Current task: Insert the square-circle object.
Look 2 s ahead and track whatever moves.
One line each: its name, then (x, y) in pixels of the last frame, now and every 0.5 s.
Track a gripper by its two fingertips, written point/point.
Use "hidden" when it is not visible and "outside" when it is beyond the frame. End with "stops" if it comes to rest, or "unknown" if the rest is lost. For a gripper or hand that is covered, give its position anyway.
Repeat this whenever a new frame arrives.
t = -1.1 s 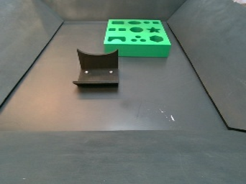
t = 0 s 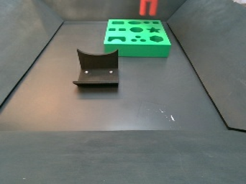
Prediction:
red two-pronged square-circle peg: (149, 3) (152, 8) (153, 10) (154, 14) (158, 18)
robot gripper: outside (143, 5)/(161, 6) (144, 8)/(163, 9) (145, 13)/(163, 14) (149, 17)/(167, 18)

